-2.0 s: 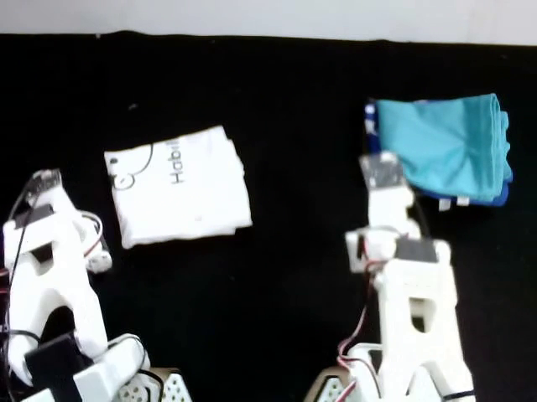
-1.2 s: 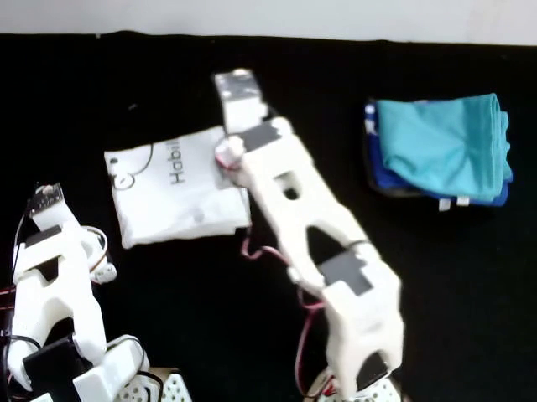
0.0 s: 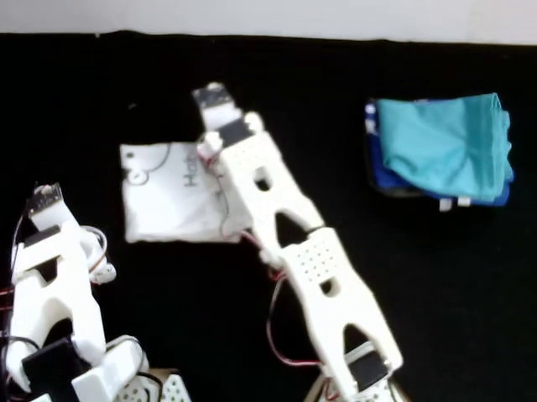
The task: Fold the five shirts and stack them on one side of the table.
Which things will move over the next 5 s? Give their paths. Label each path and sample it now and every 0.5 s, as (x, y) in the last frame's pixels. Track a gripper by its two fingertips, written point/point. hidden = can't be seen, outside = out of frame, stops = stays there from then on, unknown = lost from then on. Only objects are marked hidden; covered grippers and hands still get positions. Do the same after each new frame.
folded white printed shirt: (187, 193) (285, 142) (394, 145) (389, 157) (421, 141) (430, 127) (424, 115) (424, 112) (429, 123) (435, 129) (439, 125)
right gripper: (228, 168)/(237, 164) (312, 105)/(321, 103) (425, 109)/(435, 111) (419, 124)/(428, 126) (455, 119)/(464, 121) (454, 102)/(464, 102) (427, 76)/(438, 74) (420, 72)/(434, 70) (443, 100)/(464, 102) (457, 112)/(485, 117) (459, 99)/(492, 105)

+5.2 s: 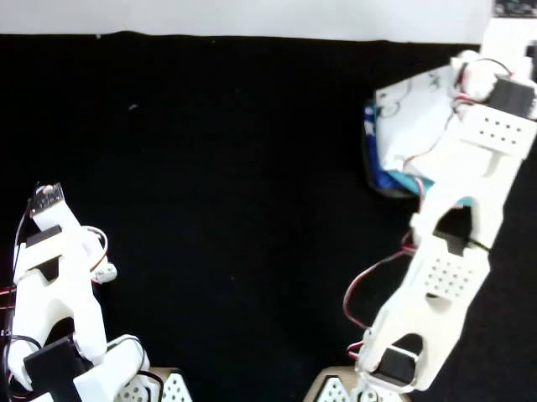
folded white printed shirt: (441, 124) (443, 129) (452, 141) (451, 141) stops
right gripper: (460, 94)/(495, 100) (469, 107)/(498, 114) (495, 131)/(515, 138) (467, 120)/(496, 127) (463, 135)/(489, 142) (448, 143)/(474, 148) (428, 147)/(455, 152) (414, 141)/(446, 145) (387, 153)/(428, 146) (363, 193)/(406, 176) (360, 211)/(403, 193)

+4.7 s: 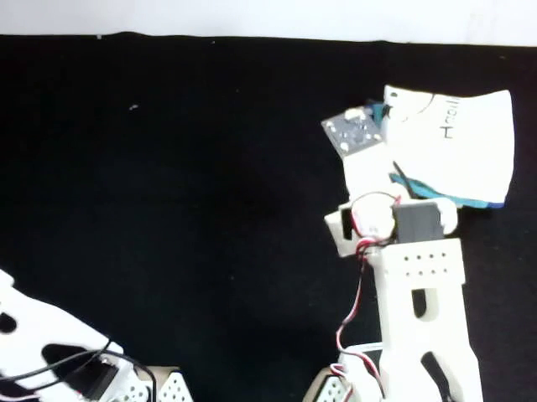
left gripper: outside outside outside outside outside (155, 142)/(109, 147) (76, 159)/(37, 175) (59, 182)/(21, 201) (137, 205)/(91, 210) (177, 232)/(128, 226) (156, 231)/(111, 227)
right gripper: (361, 205)/(404, 188) (359, 213)/(403, 194) (359, 213)/(403, 194) (359, 212)/(403, 194) (359, 211)/(403, 193) (344, 211)/(388, 195) (275, 210)/(311, 195) (228, 198)/(256, 183) (263, 161)/(296, 150) (246, 175)/(278, 161) (241, 188)/(262, 177)

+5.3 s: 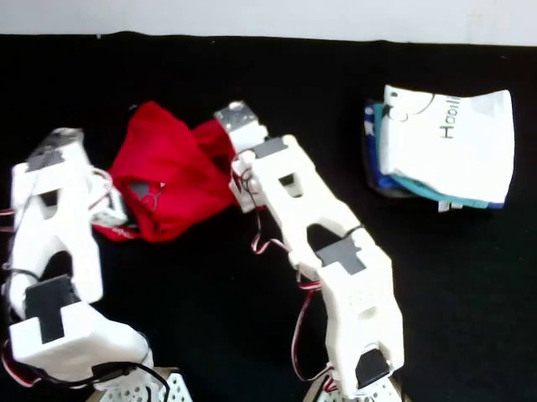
red printed shirt: (171, 178) (176, 168) (262, 149) (277, 147) (274, 152) (241, 148) (208, 144) (200, 148) (208, 157) (211, 157) (213, 156)
left gripper: (136, 226)/(94, 224) (96, 197)/(89, 200) (186, 211)/(134, 205) (277, 214)/(230, 205) (238, 219)/(228, 218) (183, 195)/(174, 196) (128, 170)/(119, 174) (108, 160)/(86, 167) (111, 159)/(67, 169) (166, 184)/(124, 188) (208, 202)/(169, 202)
right gripper: (242, 193)/(255, 186) (267, 134)/(277, 130) (285, 65)/(297, 60) (313, 64)/(324, 59) (329, 70)/(340, 64) (329, 64)/(340, 59) (329, 59)/(341, 53) (325, 70)/(336, 65) (317, 92)/(327, 88) (325, 94)/(335, 90) (331, 96)/(341, 92)

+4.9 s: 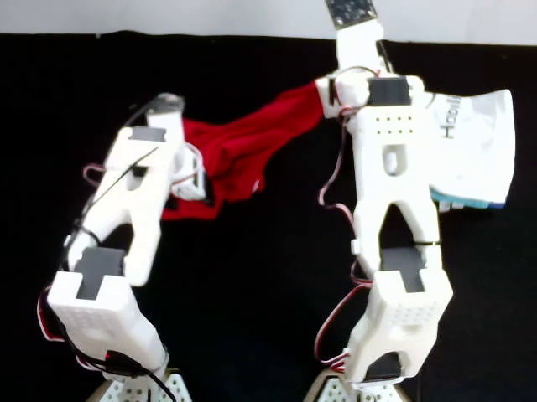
red printed shirt: (213, 157) (213, 155) (212, 154) (212, 153) (218, 154) (224, 155) (230, 170) (234, 194) (235, 197) (234, 186) (231, 161)
left gripper: (210, 203)/(170, 203) (199, 193)/(161, 193) (183, 183)/(153, 184) (163, 179)/(152, 179) (145, 176)/(137, 177) (128, 173)/(119, 176) (129, 200)/(120, 200) (156, 243)/(143, 236) (171, 245)/(150, 236) (158, 228)/(140, 222) (119, 176)/(105, 173)
right gripper: (331, 96)/(341, 92) (331, 96)/(341, 92) (331, 97)/(341, 92) (331, 97)/(341, 93) (339, 89)/(350, 84) (350, 78)/(361, 74) (352, 95)/(363, 91) (348, 137)/(358, 133) (352, 144)/(362, 141) (361, 124)/(371, 120) (375, 77)/(387, 74)

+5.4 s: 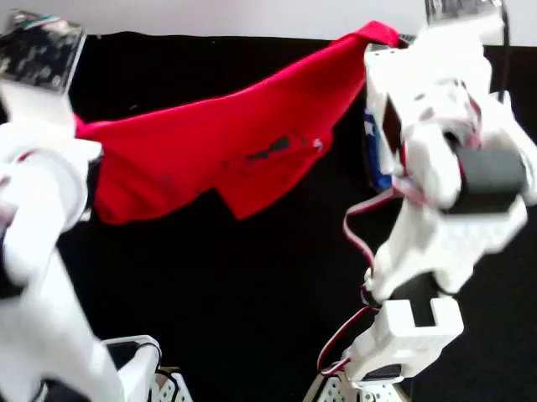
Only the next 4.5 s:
red printed shirt: (229, 140) (227, 172) (281, 197) (277, 222) (231, 214) (206, 183) (203, 181) (202, 193) (202, 204) (201, 213)
left gripper: (87, 134)/(77, 134) (55, 137)/(45, 134) (61, 126)/(51, 122) (27, 183)/(13, 173) (43, 160)/(30, 153) (84, 108)/(75, 107) (76, 122)/(68, 120) (73, 131)/(63, 132) (70, 141)/(59, 143) (67, 149)/(55, 152)
right gripper: (386, 40)/(399, 37) (406, 29)/(422, 23) (472, 96)/(493, 88) (502, 155)/(525, 147) (412, 66)/(430, 60) (313, 37)/(324, 33) (292, 54)/(303, 50) (264, 80)/(283, 76) (237, 105)/(262, 102) (216, 126)/(246, 122)

